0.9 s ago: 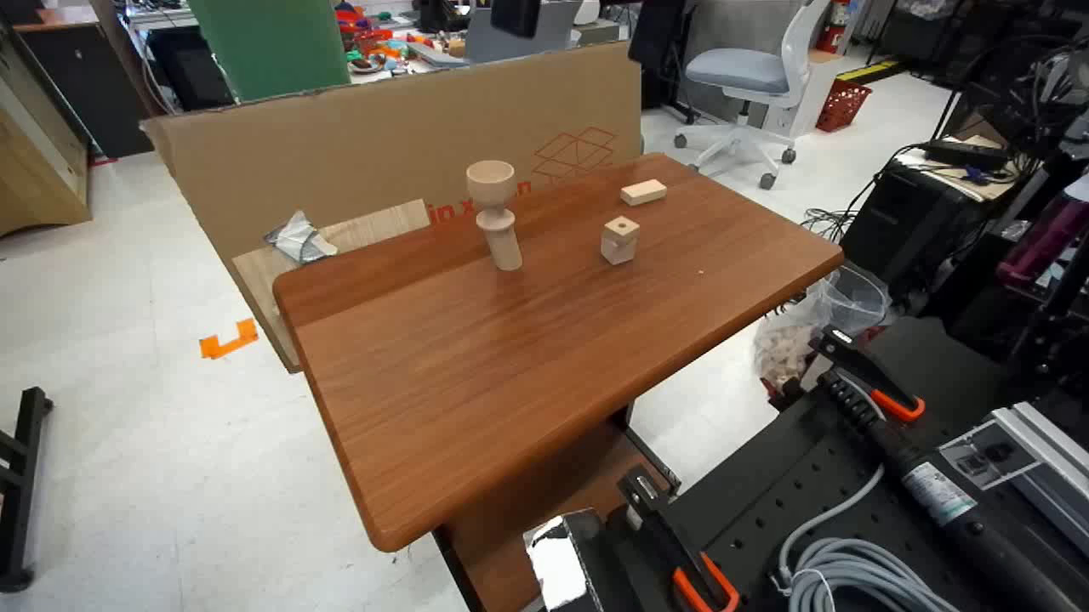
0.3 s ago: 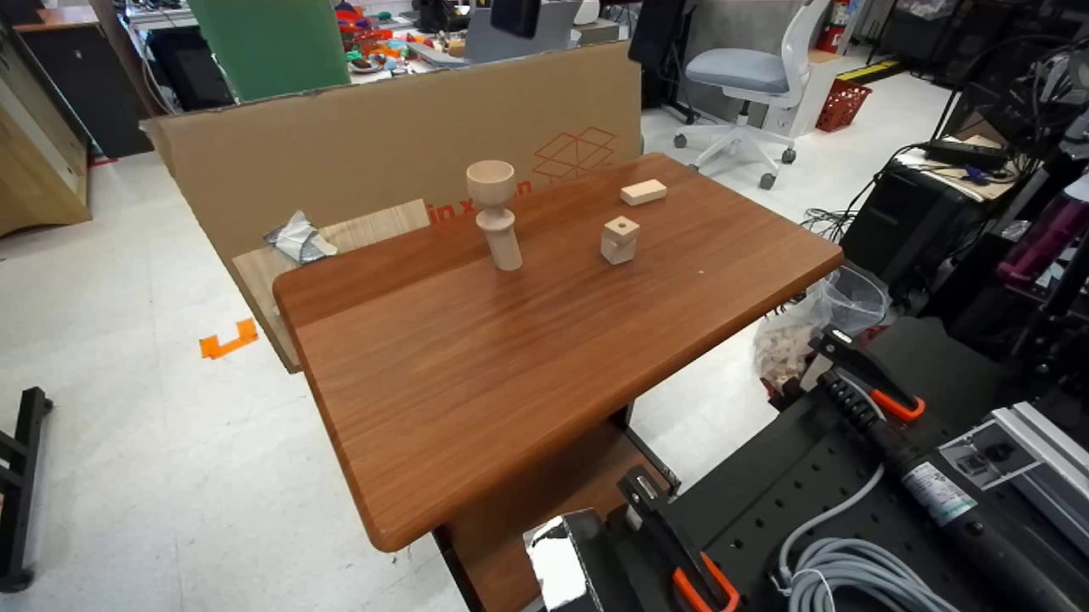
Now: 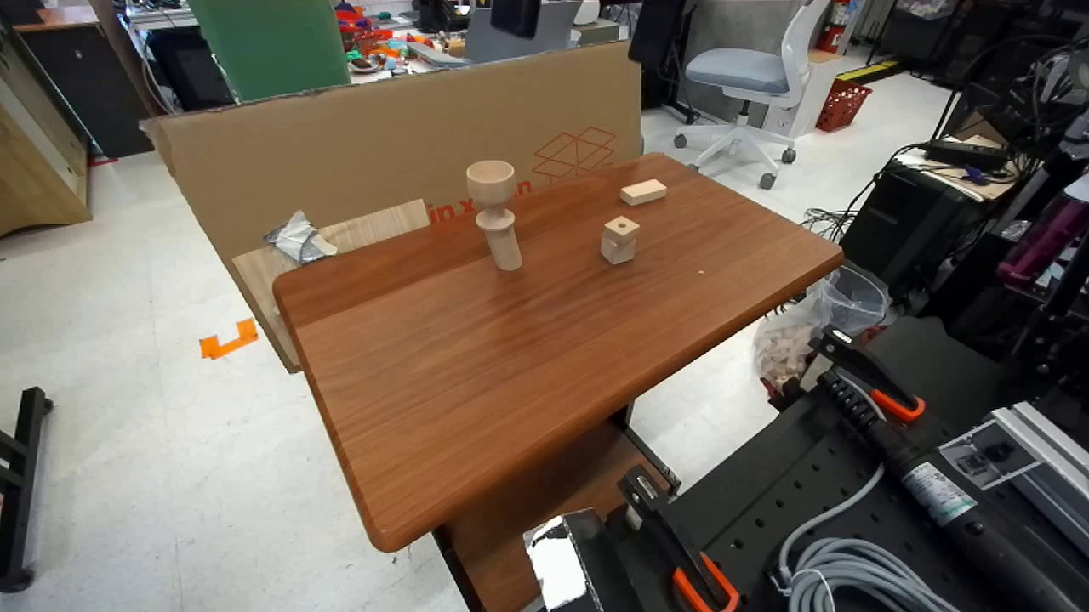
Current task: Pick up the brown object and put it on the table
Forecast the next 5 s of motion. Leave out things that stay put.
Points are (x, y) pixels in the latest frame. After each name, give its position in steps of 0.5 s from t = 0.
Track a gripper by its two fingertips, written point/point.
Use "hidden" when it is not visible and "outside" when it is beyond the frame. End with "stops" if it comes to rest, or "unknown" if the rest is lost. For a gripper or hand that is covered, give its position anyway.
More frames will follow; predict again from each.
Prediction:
gripper: (646, 63)/(525, 37) (641, 59)/(522, 35) (685, 49)/(583, 38) (706, 119)/(621, 129) (715, 171)/(640, 192) (691, 185)/(621, 207) (675, 201)/(608, 224) (663, 212)/(599, 236) (643, 231)/(612, 243) stops

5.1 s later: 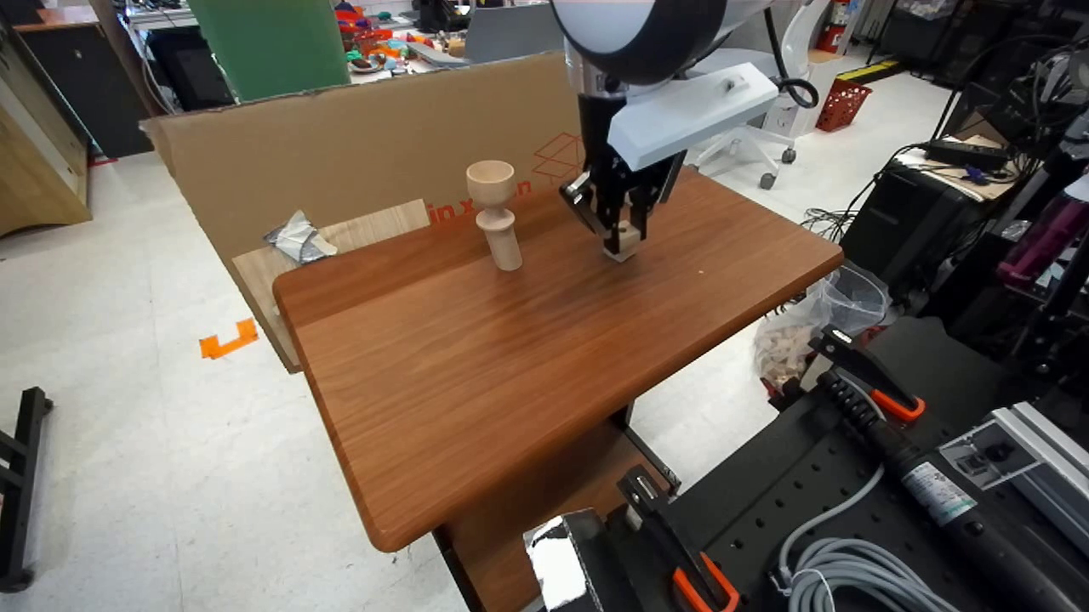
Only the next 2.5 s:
square wooden block with hole: (623, 235) (622, 265) (624, 301) (624, 315) stops
gripper: (636, 237)/(614, 249) (635, 265)/(613, 280) (641, 301)/(620, 318) (638, 313)/(617, 332) (649, 295)/(600, 339) (677, 211)/(615, 256)

